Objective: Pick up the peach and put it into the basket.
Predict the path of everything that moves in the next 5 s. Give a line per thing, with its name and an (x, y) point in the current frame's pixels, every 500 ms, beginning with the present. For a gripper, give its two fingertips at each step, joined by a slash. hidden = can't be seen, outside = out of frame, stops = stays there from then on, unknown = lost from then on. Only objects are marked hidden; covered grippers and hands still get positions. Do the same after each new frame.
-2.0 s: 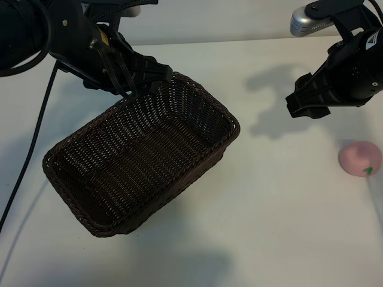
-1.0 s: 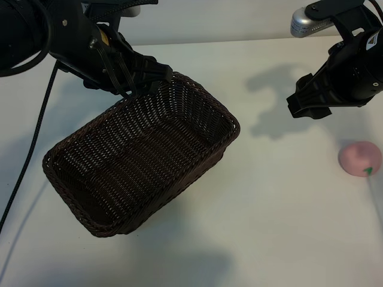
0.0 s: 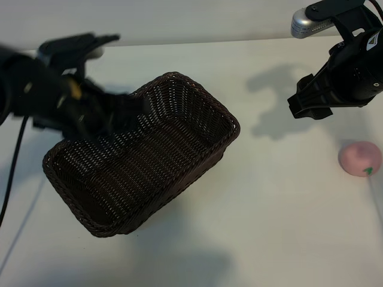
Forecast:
dark brown wicker basket: (141, 154) (141, 154) (141, 154) (141, 154) (141, 154) (142, 154) (146, 153) (161, 149) (164, 149) (167, 136) (162, 141)
robot's left gripper: (107, 127)/(138, 123) (46, 155)/(81, 145) (36, 178)/(69, 162) (43, 187)/(74, 169) (59, 195)/(89, 178) (73, 202)/(102, 186) (84, 207)/(107, 193) (99, 195)/(106, 190) (99, 186)/(106, 181) (102, 173)/(109, 168) (93, 169)/(100, 166)

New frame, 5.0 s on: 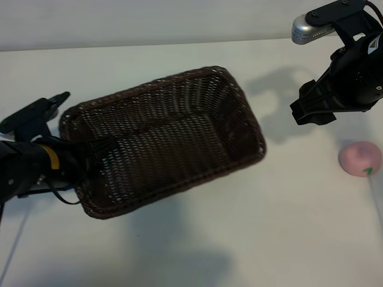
dark brown wicker basket: (162, 141) (180, 124) (198, 120) (223, 103) (226, 111) (227, 114) (228, 115) (229, 116) stops
robot's left gripper: (93, 169)/(100, 166) (101, 145)/(108, 142) (121, 136)/(128, 134) (151, 115)/(158, 113) (156, 124)/(163, 122) (157, 121)/(164, 120) (159, 120)/(165, 119) (161, 126)/(168, 124) (162, 130)/(168, 128) (160, 131)/(172, 127) (147, 122)/(176, 114)

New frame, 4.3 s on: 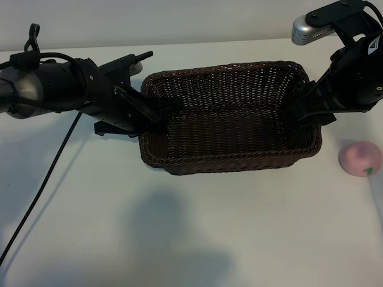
robot's left gripper: (162, 130)/(169, 128) (152, 125)/(178, 117) (131, 121)/(161, 116) (121, 104)/(152, 99) (73, 84)/(106, 80) outside/(4, 62) outside outside outside outside outside

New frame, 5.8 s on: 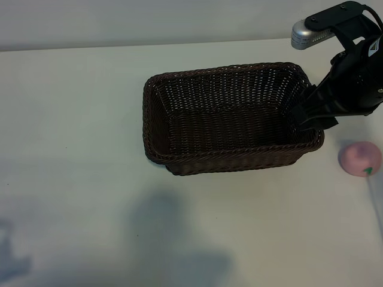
pink peach: (360, 158) (360, 158) (360, 158) (360, 158) (360, 158) (360, 158) (361, 158) (365, 158) (370, 153) (380, 131) (375, 100)
robot's right gripper: (300, 124)/(330, 112) (299, 124)/(329, 112) (299, 120)/(330, 110) (348, 109)/outside (353, 135)/outside (344, 145)/(376, 145) (346, 150)/(378, 152) (356, 155)/(375, 156) (368, 154)/(371, 154) outside (380, 95)/(382, 95)

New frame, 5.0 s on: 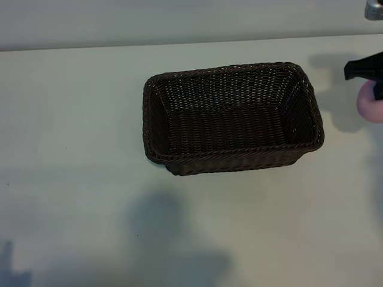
pink peach: (376, 102) (359, 80) (301, 90) (259, 111) (244, 126) (240, 133) (236, 139) stops
robot's right gripper: (380, 96)/(382, 96) (362, 74)/(364, 74) (297, 84)/(299, 83) (253, 109)/(255, 109) (240, 119)/(241, 118) (234, 126)/(247, 122) (229, 124)/(250, 117) (228, 98)/(255, 90) (302, 73)/(331, 70) (358, 65)/outside (367, 46)/outside

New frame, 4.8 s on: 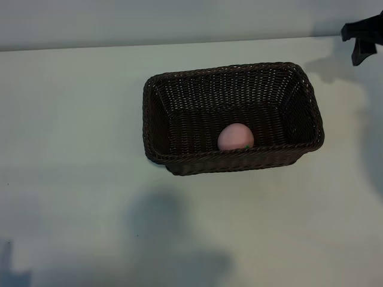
robot's right gripper: (358, 63)/outside outside outside outside outside outside outside outside outside outside outside

